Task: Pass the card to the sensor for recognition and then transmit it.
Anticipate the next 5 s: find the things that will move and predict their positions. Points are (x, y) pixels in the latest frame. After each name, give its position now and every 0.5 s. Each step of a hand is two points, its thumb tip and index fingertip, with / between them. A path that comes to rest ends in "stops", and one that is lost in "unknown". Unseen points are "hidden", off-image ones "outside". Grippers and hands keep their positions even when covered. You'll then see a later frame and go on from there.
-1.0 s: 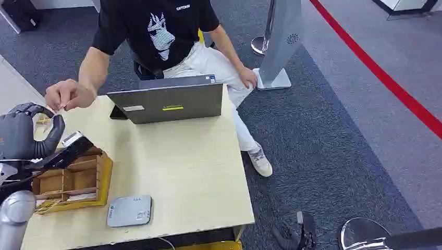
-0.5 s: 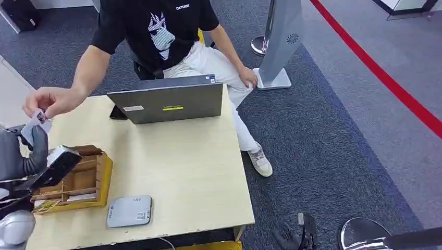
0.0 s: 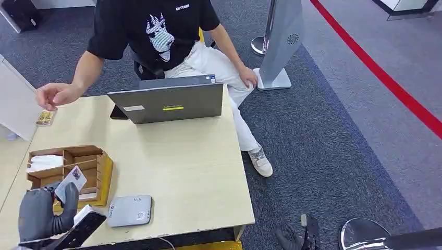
white ID card: (71, 184) (91, 204) (101, 210) (91, 196) (68, 168) (44, 131) (64, 115) (71, 114) (63, 114) (48, 116) (47, 116)
left robot hand: (71, 186)/(64, 185) (92, 205)/(84, 204) (102, 212)/(96, 211) (93, 198)/(87, 197) (70, 171)/(63, 170) (45, 153)/(37, 152) (52, 165)/(25, 145) (39, 175)/(5, 156) (44, 175)/(0, 150) (54, 180)/(8, 143) (57, 197)/(27, 157)
human hand on the left: (55, 102)/(50, 109) (68, 114)/(64, 119) (68, 115)/(65, 121) (65, 124)/(60, 128) (60, 138)/(52, 139) (46, 127)/(36, 124) (66, 112)/(59, 109) (73, 111)/(65, 111) (71, 111)/(59, 116) (60, 112)/(44, 116) (59, 112)/(45, 116)
human hand on the right: (249, 87)/(255, 88) (242, 84)/(251, 86) (234, 79)/(248, 78) (233, 79)/(248, 77) (237, 81)/(250, 80) (241, 84)/(252, 83) stops

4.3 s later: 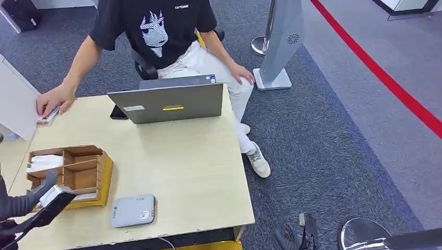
yellow card: hidden hidden hidden (46, 206) (46, 206) (46, 206) (44, 201) (40, 191) (28, 161) (16, 130) (24, 106)
left robot hand: (53, 173)/(1, 137) (56, 190)/(19, 151) (59, 207)/(38, 166) (62, 224)/(57, 180) (43, 227)/(33, 184) (33, 220)/(21, 177) (38, 210)/(31, 184) (41, 202)/(39, 190) outside outside outside
right robot hand: (276, 231)/(287, 225) (276, 229)/(287, 224) (277, 228)/(287, 222) (278, 227)/(287, 221) (276, 225)/(287, 220) (273, 224)/(283, 218) (270, 223)/(281, 217) stops
human hand on the left: (61, 112)/(44, 116) (59, 112)/(44, 116) (58, 112)/(45, 116) (56, 112)/(45, 116) (56, 112)/(46, 115) (56, 112)/(46, 115) (56, 112)/(46, 116) (52, 112)/(43, 116) (34, 109)/(29, 114) (15, 106)/(15, 112) (20, 102)/(21, 108)

